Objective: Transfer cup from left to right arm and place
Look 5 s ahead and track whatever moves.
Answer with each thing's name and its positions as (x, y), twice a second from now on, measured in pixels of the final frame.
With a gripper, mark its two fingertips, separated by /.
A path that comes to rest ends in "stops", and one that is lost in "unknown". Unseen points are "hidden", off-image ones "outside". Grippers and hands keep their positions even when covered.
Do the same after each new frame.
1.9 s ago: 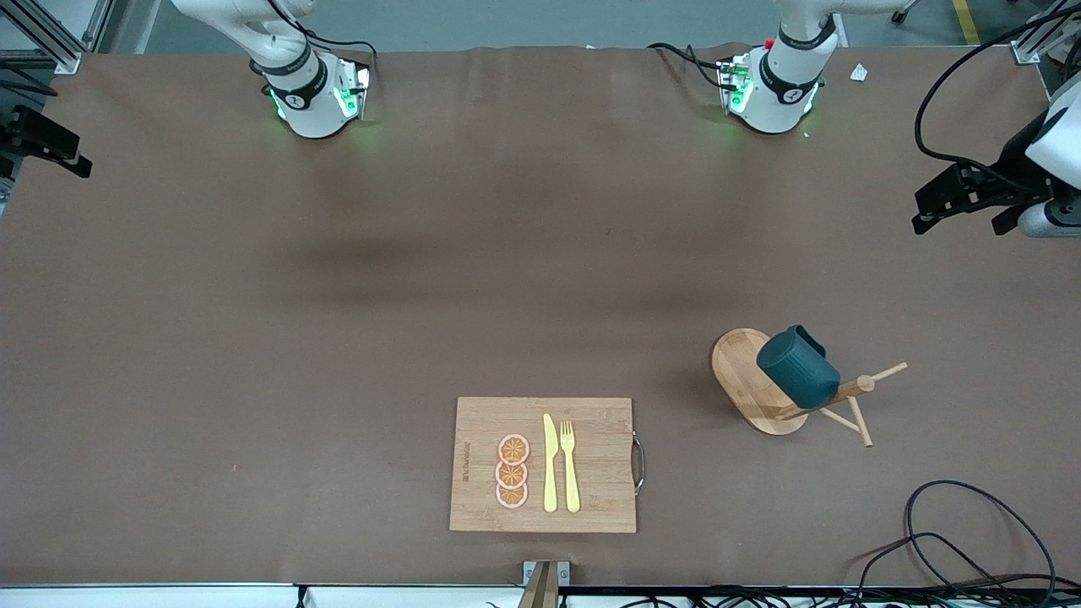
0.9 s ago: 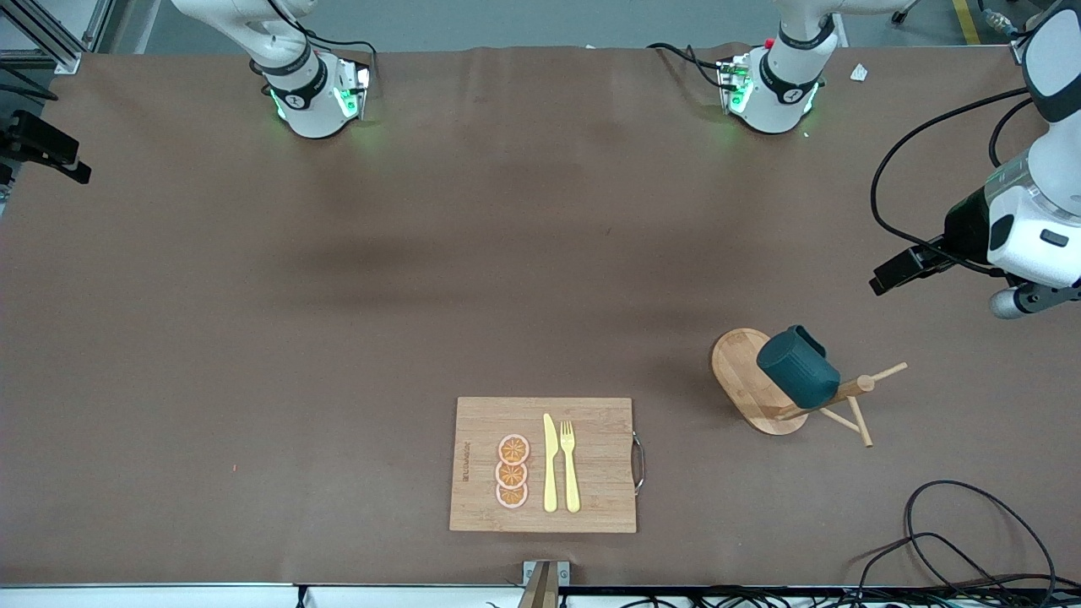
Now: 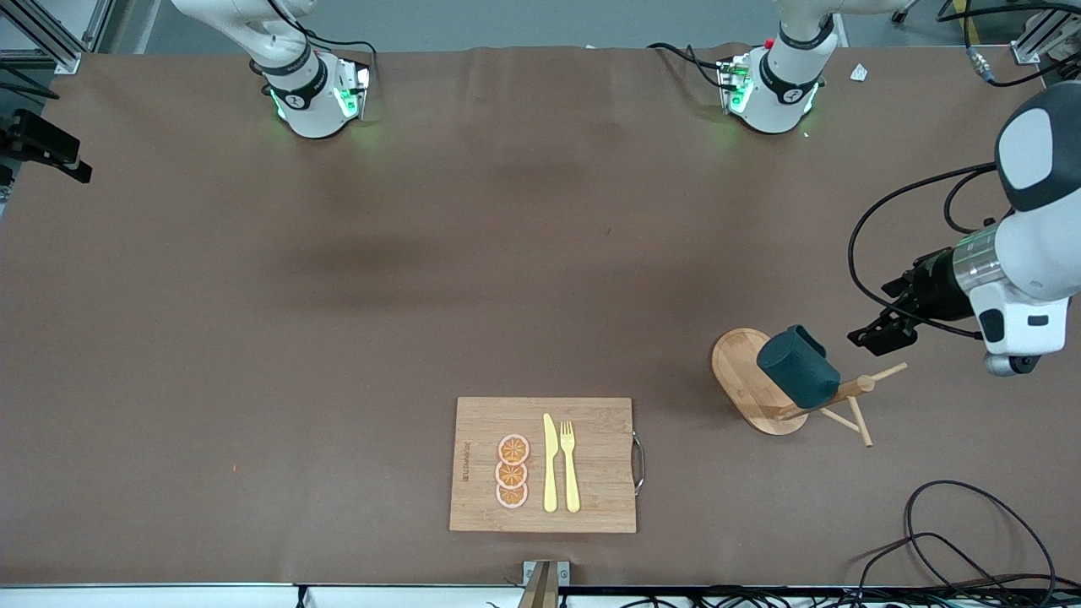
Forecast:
dark teal mug: (797, 367) (797, 367) (797, 367) (795, 370) (791, 373) (789, 373) (789, 363) (786, 346) (771, 331) (742, 317) (678, 307)
robot's left gripper: (854, 340)/(885, 295) (827, 372)/(854, 327) (805, 390)/(830, 346) (789, 400)/(812, 357) (781, 402)/(801, 363) (782, 403)/(801, 365) (782, 393)/(801, 354) (778, 375)/(797, 335) (772, 364)/(789, 321) (738, 349)/(756, 305) (675, 338)/(701, 299)

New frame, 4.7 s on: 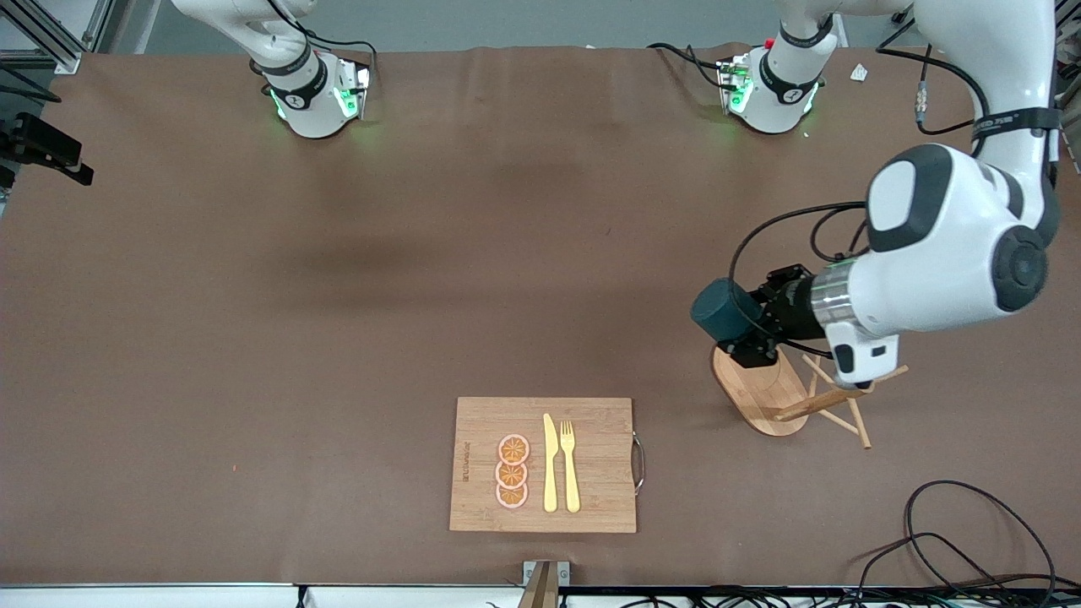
dark teal mug: (730, 312) (652, 303) (587, 285) (545, 263) (498, 244) (470, 240) (460, 258) (458, 276) (465, 284) stops
robot's left gripper: (720, 345)/(740, 302) (645, 332)/(674, 295) (570, 297)/(610, 270) (513, 267)/(560, 252) (474, 248)/(520, 241) (448, 245)/(493, 241) (438, 266)/(479, 266) (439, 280)/(478, 286) (445, 287)/(482, 294) (446, 286)/(483, 294) (446, 275)/(488, 281)
robot's right gripper: (15, 181)/(89, 179) (15, 181)/(89, 179) (13, 182)/(87, 181) (39, 214)/(108, 213) (45, 265)/(108, 268) (49, 289)/(110, 295) (81, 298)/(135, 316) (135, 296)/(182, 324) (165, 293)/(206, 327) (207, 291)/(244, 329) (266, 293)/(306, 327)

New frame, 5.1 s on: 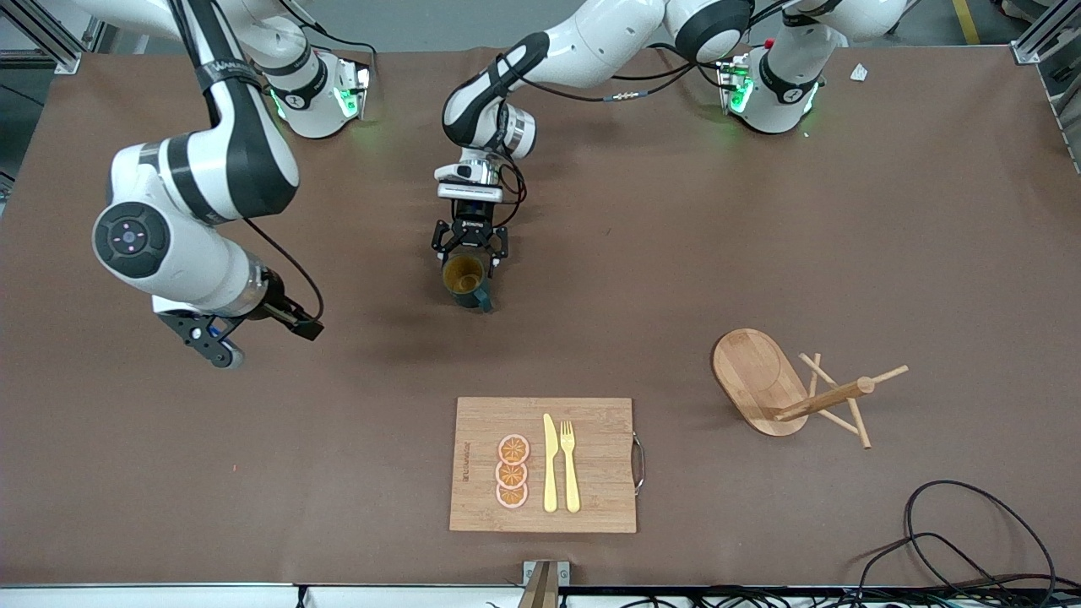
dark teal mug: (468, 282) (468, 282) (468, 282) (468, 282) (468, 282) (468, 282) (468, 282) (468, 282) (448, 292) (398, 308) (325, 319)
robot's left gripper: (446, 272)/(488, 277) (441, 249)/(485, 248) (439, 237)/(486, 234) (480, 262)/(531, 263) (528, 300)/(581, 303) (576, 323)/(634, 329) (653, 336)/(715, 344) (707, 320)/(773, 326) (808, 301)/(879, 313) (886, 254)/(958, 258) (913, 209)/(987, 209)
robot's right gripper: (274, 294)/(315, 326) (306, 295)/(348, 324) (315, 304)/(363, 319) (339, 309)/(388, 312) (386, 299)/(433, 296) (411, 291)/(456, 284) (421, 284)/(461, 277) (435, 280)/(457, 276) (435, 285)/(437, 285) (374, 309)/(376, 309) (295, 326)/(297, 325)

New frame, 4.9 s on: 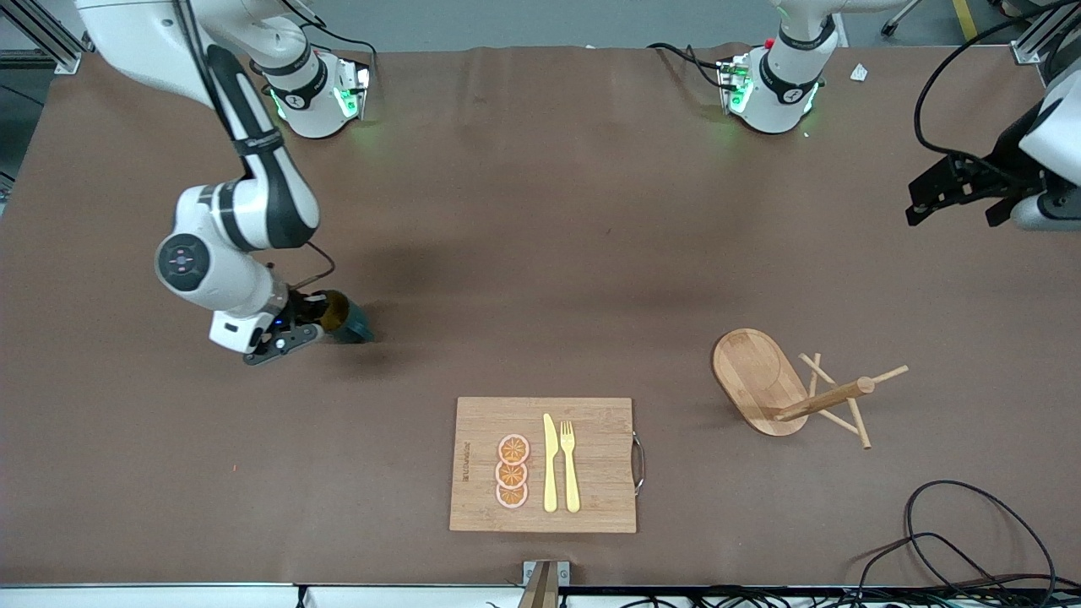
dark teal mug: (341, 317) (276, 323) (234, 335) (191, 347) (193, 352) (201, 356) stops
robot's left gripper: (911, 220)/(985, 221) (910, 193)/(984, 193) (909, 201)/(983, 205) (911, 217)/(984, 220) (914, 217)/(988, 221) (918, 220)/(992, 223) (918, 221)/(992, 224) (918, 221)/(992, 224) (918, 221)/(992, 224) (923, 223)/(997, 226) (925, 226)/(999, 228)
robot's right gripper: (314, 322)/(316, 321) (244, 336)/(245, 334) (201, 346)/(201, 344) (180, 359)/(179, 358) (194, 360)/(193, 359) (203, 363)/(201, 363) (205, 364)/(203, 364) (216, 369)/(190, 357) (213, 370)/(179, 346) (215, 368)/(196, 331) (235, 374)/(242, 327)

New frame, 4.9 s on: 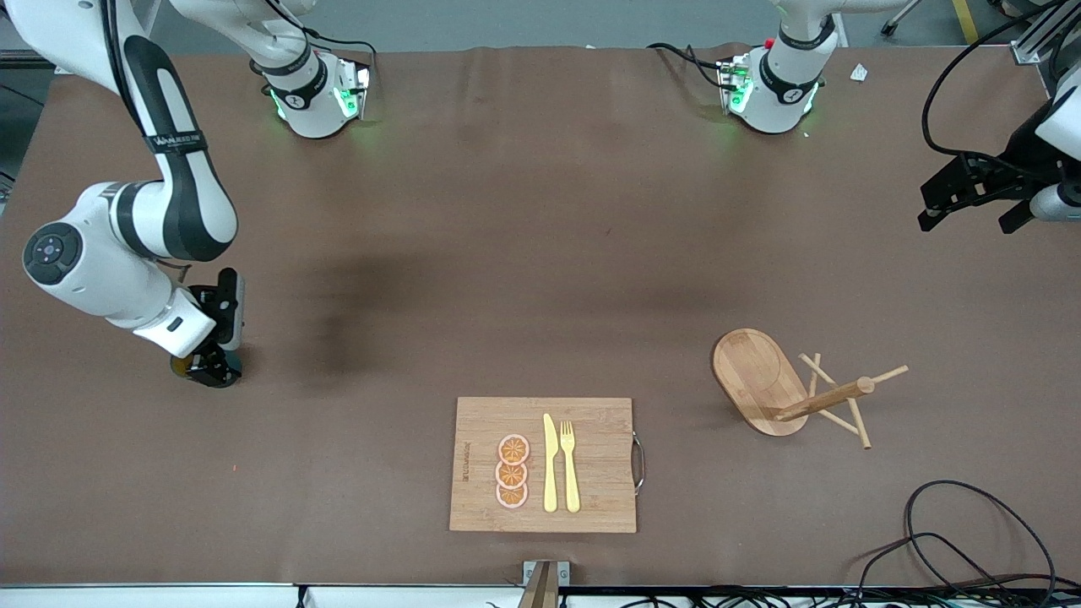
robot's right gripper: (234, 374)/(237, 328) (234, 359)/(269, 318) (200, 337)/(251, 314) (137, 306)/(196, 299) (63, 270)/(127, 268) (39, 261)/(109, 259) (40, 245)/(109, 244) (28, 206)/(97, 208) (17, 188)/(88, 189) stops

